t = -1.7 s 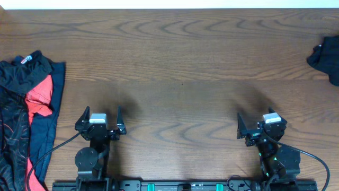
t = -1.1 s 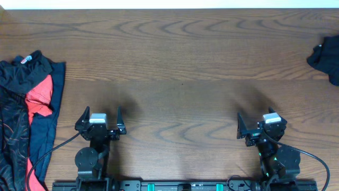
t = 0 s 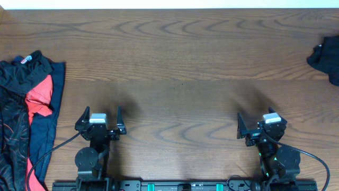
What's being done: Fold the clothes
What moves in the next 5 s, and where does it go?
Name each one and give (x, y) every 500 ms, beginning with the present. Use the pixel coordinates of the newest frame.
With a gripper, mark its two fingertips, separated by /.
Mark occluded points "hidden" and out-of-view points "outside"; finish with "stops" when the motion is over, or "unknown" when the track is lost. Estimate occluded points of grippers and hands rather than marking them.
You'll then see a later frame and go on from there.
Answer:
robot's left gripper: (92, 104)/(121, 106) (92, 104)/(121, 106) (92, 104)/(121, 105) (96, 103)/(124, 104) (96, 77)/(125, 76) (95, 76)/(122, 72) (57, 95)/(75, 81) (37, 112)/(51, 94) (14, 136)/(23, 115) (28, 142)/(38, 121) (18, 135)/(28, 114)
robot's right gripper: (240, 114)/(268, 108) (240, 114)/(268, 108) (239, 113)/(265, 110) (235, 119)/(259, 118) (232, 109)/(257, 112) (228, 112)/(253, 114) (229, 118)/(254, 119) (226, 124)/(251, 124) (225, 127)/(249, 128) stops

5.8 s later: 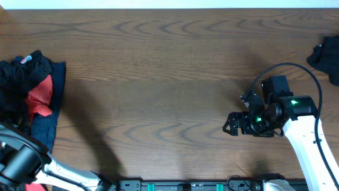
robot's left gripper: (15, 142)/(25, 119) (22, 140)/(33, 117) (18, 142)/(29, 119) (18, 140)/(23, 127) (23, 132)/(23, 132) (21, 112)/(21, 111) (24, 72)/(24, 72) (39, 81)/(46, 72) (42, 118)/(54, 104) (47, 136)/(57, 121) (38, 142)/(47, 123)

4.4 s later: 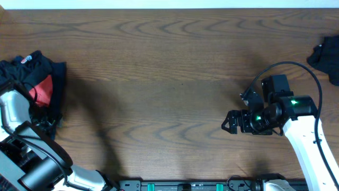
black patterned jersey: (15, 110) (15, 110) (15, 110) (15, 110) (18, 112) (26, 114) (47, 111) (94, 103) (135, 105) (158, 106) (159, 96)
robot's left gripper: (50, 135)/(59, 121) (41, 140)/(50, 122) (35, 140)/(41, 126) (37, 137)/(40, 128) (43, 132)/(43, 131) (56, 102)/(57, 101) (110, 75)/(110, 75) (177, 82)/(177, 82) (217, 92)/(218, 93) (239, 73)/(239, 73) (187, 7)/(187, 7)
robot's right gripper: (223, 126)/(247, 128) (224, 128)/(247, 130) (224, 130)/(247, 132) (224, 133)/(248, 135) (223, 132)/(247, 134) (223, 129)/(246, 130) (223, 127)/(247, 129) (223, 126)/(246, 128) (223, 126)/(246, 127) (223, 127)/(247, 128) (224, 129)/(247, 130)

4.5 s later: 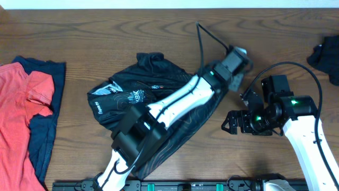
black patterned jersey: (158, 106) (159, 96) (160, 86) (160, 75) (160, 75) (160, 75) (160, 75) (160, 74) stops
robot's left gripper: (239, 73)/(239, 73) (187, 7)/(187, 7) outside (159, 34)/(184, 36) (148, 59)/(173, 60) (140, 67)/(166, 67) (145, 72)/(167, 72) (155, 72)/(157, 72) (151, 74)/(162, 74) (181, 74)/(195, 77) (184, 85)/(199, 88)
robot's right gripper: (223, 127)/(247, 128) (224, 129)/(247, 130) (224, 130)/(247, 132) (225, 127)/(249, 129) (222, 119)/(245, 123) (230, 99)/(253, 104) (226, 98)/(250, 101) (219, 101)/(242, 102) (218, 100)/(242, 100) (215, 102)/(237, 104) (214, 98)/(237, 99)

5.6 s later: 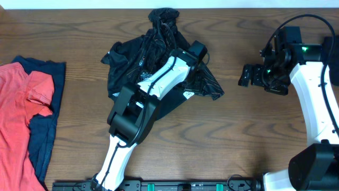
robot's left gripper: (188, 86)/(202, 88) (197, 89)/(208, 91) (199, 88)/(200, 88) (194, 72)/(194, 72) (161, 56)/(167, 57) (177, 80)/(193, 82) (178, 82)/(193, 84) (167, 77)/(182, 77) (175, 83)/(184, 84) (178, 83)/(179, 83) (162, 53)/(163, 53)

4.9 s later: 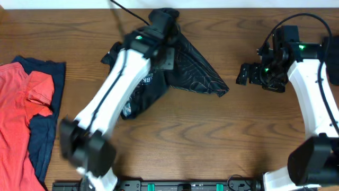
black patterned jersey: (158, 67) (157, 65) (148, 66) (147, 67) (144, 68) (139, 70) (137, 71) (137, 71) (137, 71) (138, 70) (140, 66)
robot's left gripper: (167, 57)/(168, 57) (126, 55)/(127, 55) (86, 56)/(87, 56) (73, 59)/(74, 59) (64, 58)/(65, 58) (48, 60)/(49, 60) (55, 57)/(55, 56) (60, 56)/(61, 55) stops
robot's right gripper: (238, 81)/(263, 87) (232, 90)/(255, 97) (205, 97)/(226, 93) (198, 96)/(218, 91) (213, 94)/(234, 93) (206, 97)/(226, 94) (191, 110)/(210, 103) (173, 116)/(190, 105) (173, 116)/(190, 105) (182, 112)/(182, 112) (208, 99)/(208, 99)

